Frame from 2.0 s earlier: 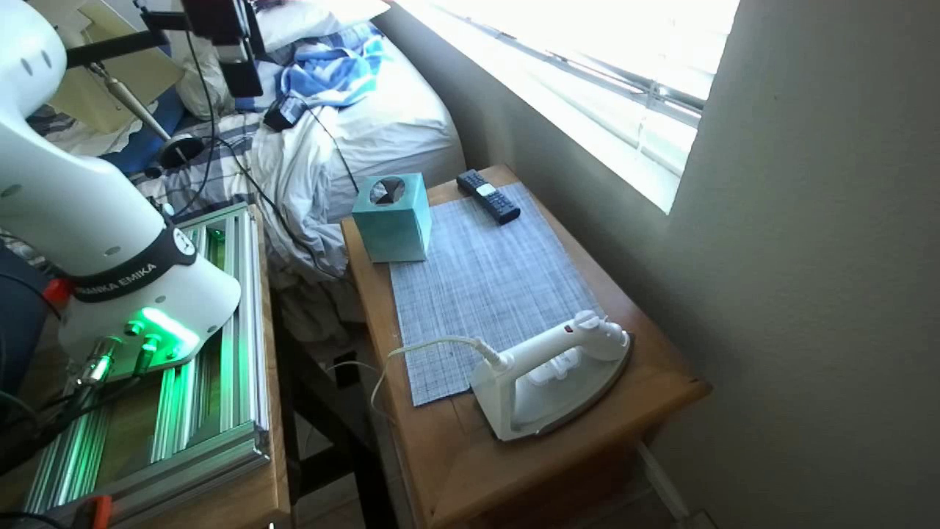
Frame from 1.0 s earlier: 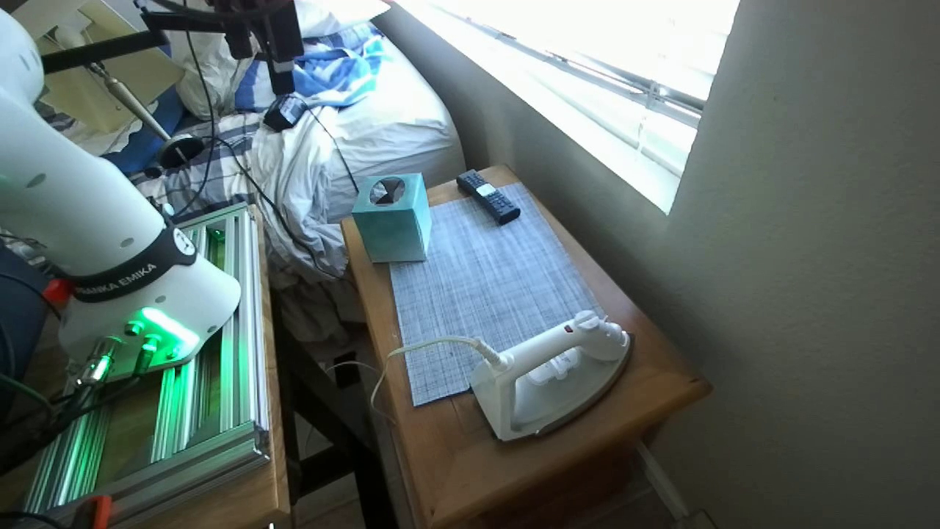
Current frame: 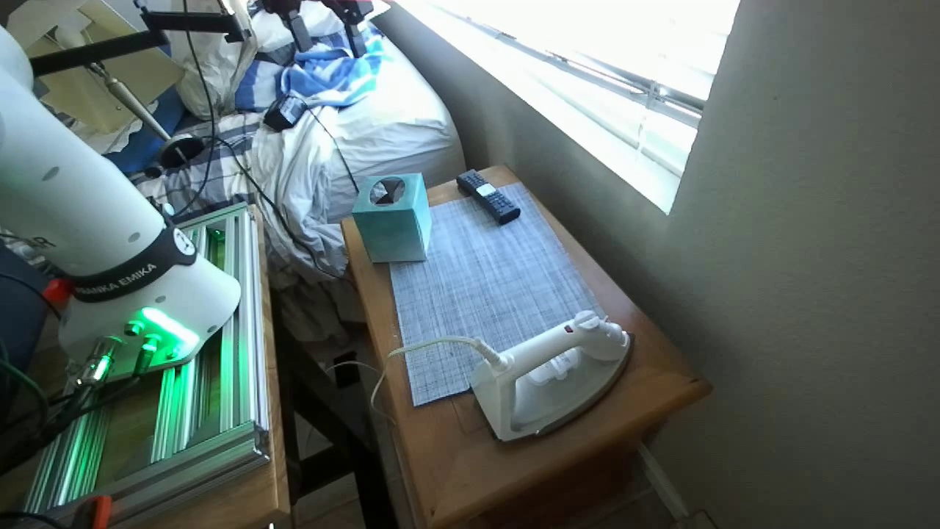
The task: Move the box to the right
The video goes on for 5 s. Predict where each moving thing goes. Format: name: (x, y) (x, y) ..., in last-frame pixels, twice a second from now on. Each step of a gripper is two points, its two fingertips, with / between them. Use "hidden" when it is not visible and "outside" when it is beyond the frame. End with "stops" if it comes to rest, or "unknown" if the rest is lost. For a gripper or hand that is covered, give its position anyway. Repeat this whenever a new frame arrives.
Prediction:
teal tissue box: (392, 219) (392, 219) (392, 219) (392, 219) (392, 219) (390, 218) (386, 215) (397, 211) (414, 202) (469, 198) (514, 207)
gripper: (360, 55)/(310, 50) (392, 105)/(342, 104) (395, 148)/(345, 143) (431, 146)/(384, 152) (432, 185)/(386, 188) (427, 203)/(392, 204) (420, 207)/(408, 207) (424, 204)/(421, 204) (436, 198)/(433, 198) (496, 189)/(494, 188) (566, 208)/(563, 207)

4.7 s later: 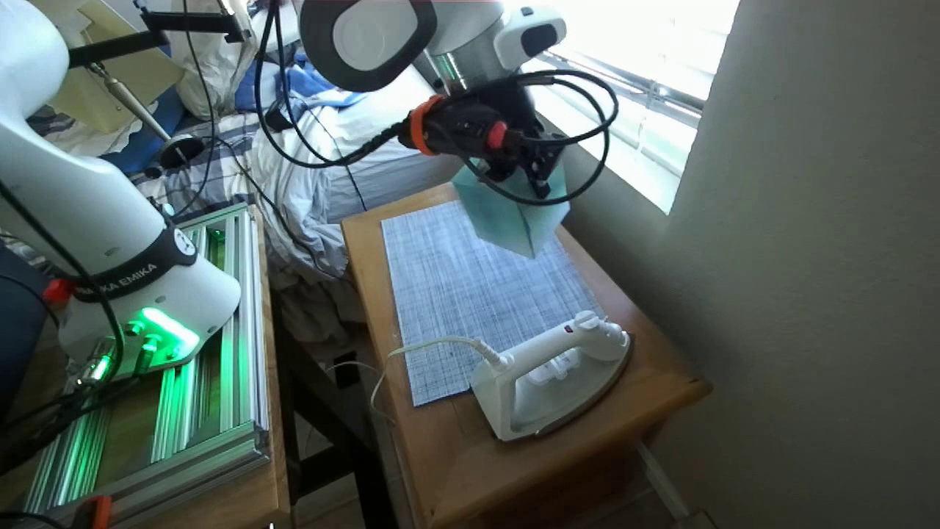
teal tissue box: (511, 198) (517, 215) (522, 231) (543, 239) (574, 242) (577, 251) (577, 252) (597, 264) (583, 264) (571, 268) (566, 273)
gripper: (544, 195)/(541, 195) (563, 211)/(560, 210) (559, 243)/(557, 242) (546, 236)/(544, 234) (583, 247)/(582, 245) (578, 268)/(578, 266) (582, 262)/(581, 260) (612, 276)/(611, 274) (595, 283)/(594, 280) (582, 287)/(580, 284) (592, 295)/(576, 272)

